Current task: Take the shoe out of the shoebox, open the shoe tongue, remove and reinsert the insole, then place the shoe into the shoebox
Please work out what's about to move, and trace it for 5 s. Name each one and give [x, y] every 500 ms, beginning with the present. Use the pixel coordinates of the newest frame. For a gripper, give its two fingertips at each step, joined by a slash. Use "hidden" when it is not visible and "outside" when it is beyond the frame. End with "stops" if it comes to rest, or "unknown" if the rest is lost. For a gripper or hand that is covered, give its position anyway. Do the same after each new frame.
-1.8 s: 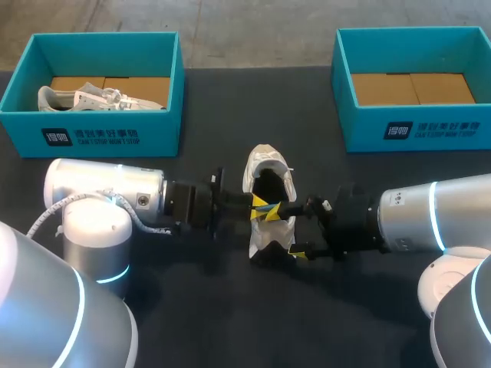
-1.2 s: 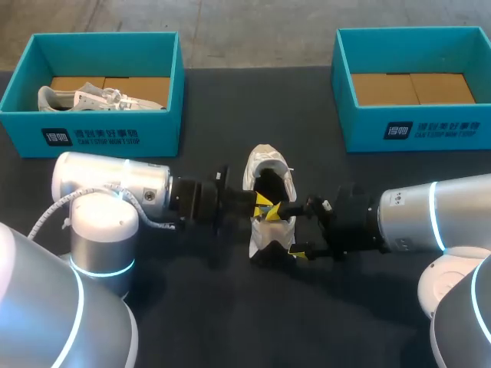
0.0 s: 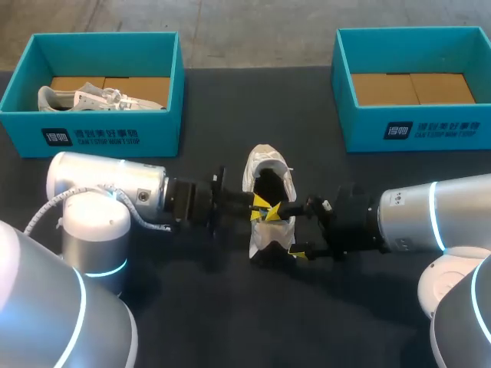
robot's left gripper: [269, 206]/[269, 211] [269, 207]/[269, 208] [271, 205]/[271, 207] [271, 196]/[267, 218] [269, 212]/[268, 213] [263, 209]/[263, 210] [269, 206]/[267, 211] [268, 210]/[266, 216] [267, 207]/[266, 208] [269, 201]/[265, 215] [262, 197]/[257, 214]

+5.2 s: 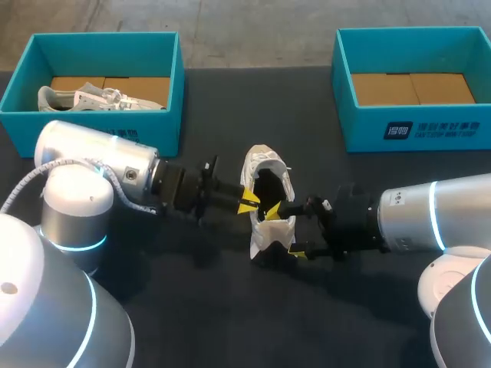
robot's left gripper: [258, 202]/[257, 206] [251, 201]/[251, 202] [248, 193]/[248, 194] [252, 187]/[252, 187] [251, 185]/[251, 185] [256, 186]/[255, 186] [264, 199]/[263, 199] [263, 215]/[262, 215] [264, 224]/[264, 224] [266, 232]/[266, 232] [271, 230]/[271, 230]
robot's right gripper: [267, 218]/[288, 247] [277, 217]/[298, 246] [305, 218]/[325, 247] [333, 223]/[353, 255] [346, 222]/[366, 254] stops

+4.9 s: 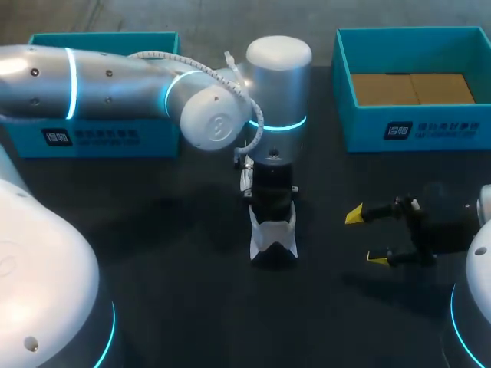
robot's left gripper: [269, 233]/[269, 233] [274, 227]/[274, 227] [271, 237]/[271, 237] [275, 230]/[274, 230] [272, 210]/[271, 210] [276, 204]/[262, 205] [282, 204]/[258, 205] [289, 200]/[249, 203] [287, 185]/[248, 190] [280, 170]/[258, 173] [265, 174]/[257, 176]

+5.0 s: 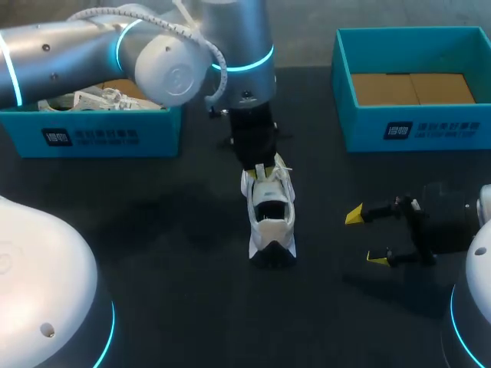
robot's left gripper: [265, 174]/[257, 176] [269, 189]/[260, 190] [276, 187]/[268, 188] [271, 196]/[262, 197] [281, 186]/[261, 191] [283, 179]/[243, 194] [284, 180]/[246, 199] [280, 188]/[257, 218] [273, 200]/[272, 234] [270, 213]/[277, 247] [272, 219]/[280, 252]
robot's right gripper: [347, 222]/[367, 254] [347, 222]/[367, 254] [347, 222]/[367, 254] [347, 222]/[367, 254] [347, 222]/[367, 254] [347, 222]/[367, 254] [347, 222]/[367, 254] [347, 222]/[367, 254] [360, 220]/[380, 252] [385, 220]/[404, 253] [387, 220]/[406, 253]

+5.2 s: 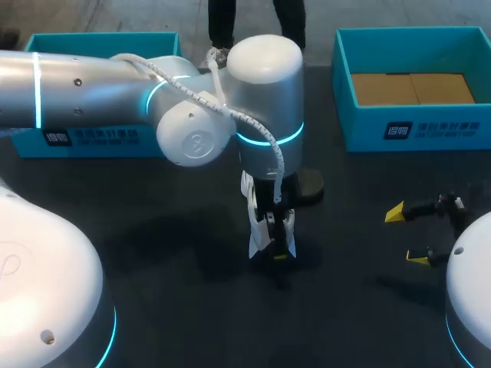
white sneaker with black heel: [269, 205] [269, 205] [269, 205] [269, 203] [268, 198] [267, 193] [262, 172] [255, 145] [249, 111] [234, 76] [200, 50]
robot's left gripper: [273, 222]/[280, 255] [273, 228]/[280, 262] [273, 231]/[280, 266] [273, 236]/[277, 258] [273, 243]/[274, 250] [273, 239]/[274, 246] [269, 214]/[270, 221] [257, 188]/[258, 195] [248, 149]/[249, 155] [233, 116]/[233, 122] [193, 90]/[193, 95]

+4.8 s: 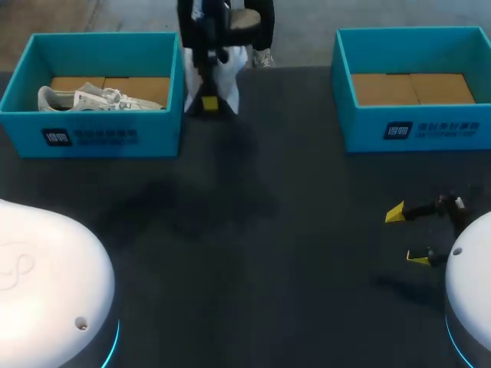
white sneaker with black heel: [216, 57] [176, 38] [148, 25] [149, 23] [109, 3] [85, 3] [75, 3] [78, 6] [84, 7] [91, 9] [93, 9]
robot's left gripper: [209, 100]/[209, 105] [165, 75]/[164, 80] [139, 60]/[138, 65] [135, 57]/[134, 62] [98, 34]/[98, 37] [71, 16]/[70, 19] [64, 21]/[64, 24] [61, 29]/[59, 32] [60, 31]/[57, 34] [53, 34]/[48, 36] [52, 33]/[47, 35]

